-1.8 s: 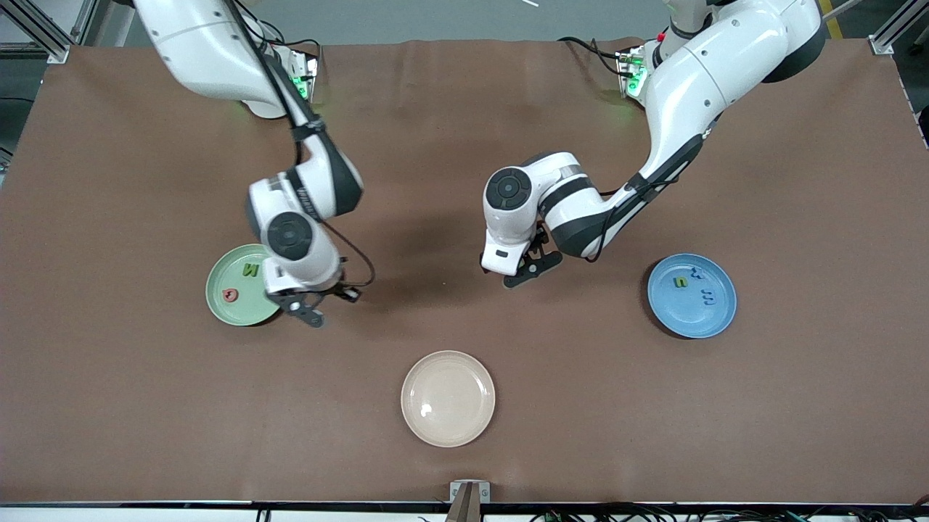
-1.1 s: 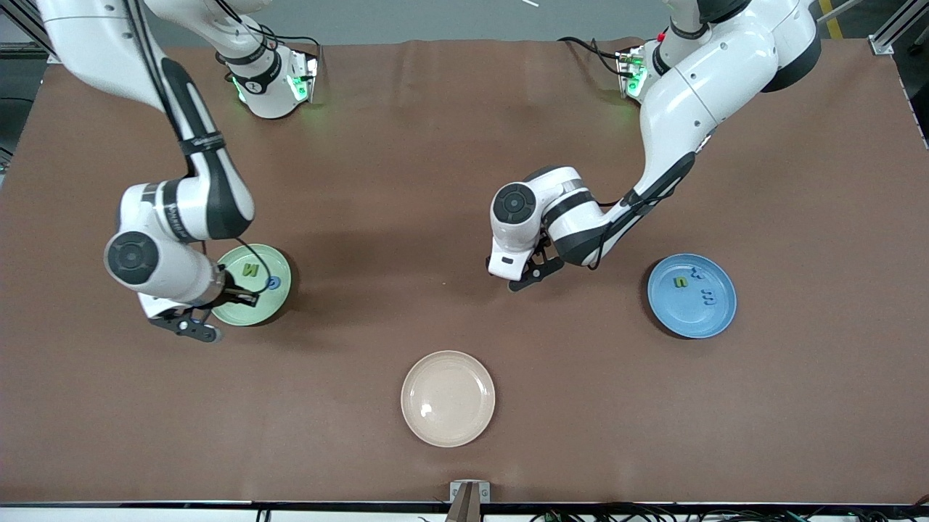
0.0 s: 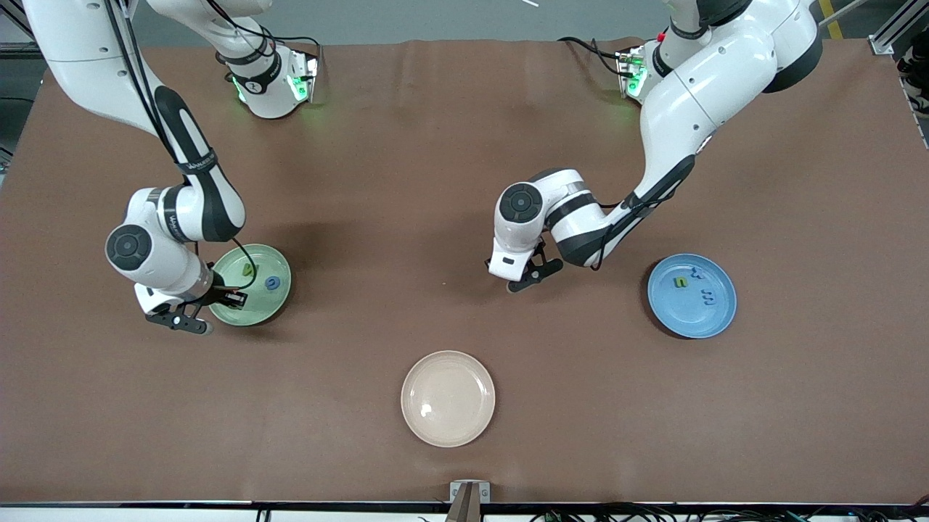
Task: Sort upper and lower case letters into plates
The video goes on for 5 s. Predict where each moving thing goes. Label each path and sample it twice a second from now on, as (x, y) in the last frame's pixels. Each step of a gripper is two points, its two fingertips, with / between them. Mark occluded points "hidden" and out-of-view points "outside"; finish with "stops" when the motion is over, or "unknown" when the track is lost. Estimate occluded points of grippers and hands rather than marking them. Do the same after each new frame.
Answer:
robot's left gripper: (505, 270)/(521, 262) (507, 269)/(520, 263) (509, 271)/(522, 265) (544, 270)/(557, 263) (622, 279)/(637, 275) (673, 294)/(688, 293) (690, 307)/(705, 307) (686, 307)/(701, 307) (681, 307)/(700, 307) (675, 307)/(715, 309) (674, 300)/(715, 302)

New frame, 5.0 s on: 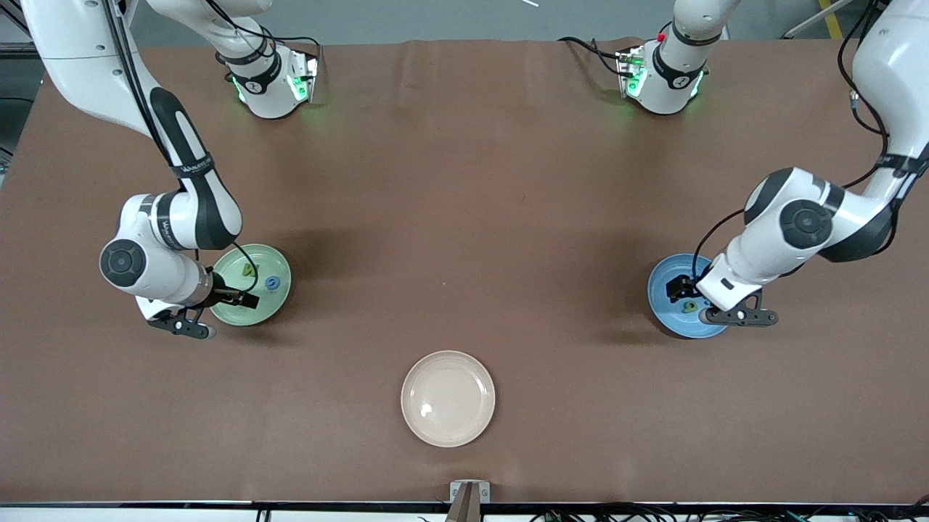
robot's left gripper: (675, 299)/(716, 301) (699, 274)/(747, 278) (736, 242)/(788, 243) (785, 235)/(841, 230) (787, 218)/(844, 214) (802, 214)/(862, 210) (808, 220)/(865, 216) (808, 220)/(866, 216) (798, 222)/(857, 219) stops
robot's right gripper: (217, 294)/(253, 303) (219, 293)/(254, 303) (220, 293)/(255, 302) (208, 295)/(246, 300) (148, 279)/(193, 280) (79, 268)/(130, 270) (76, 267)/(127, 268) (64, 246)/(118, 246) (73, 210)/(127, 209) (88, 196)/(141, 194) (76, 182)/(131, 180)

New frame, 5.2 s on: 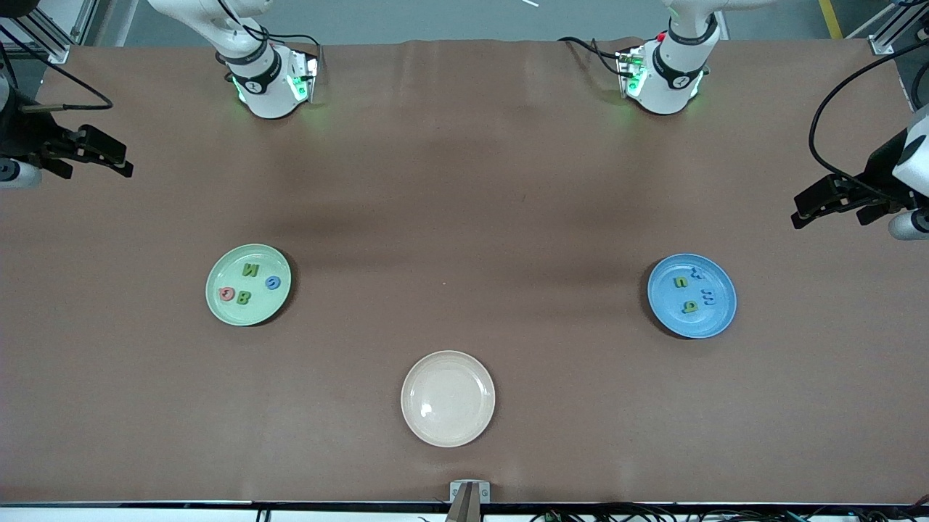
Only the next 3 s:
robot's left gripper: (796, 225)/(856, 221) (797, 225)/(858, 221) (799, 222)/(859, 218) (792, 214)/(851, 210) (795, 205)/(854, 201) stops

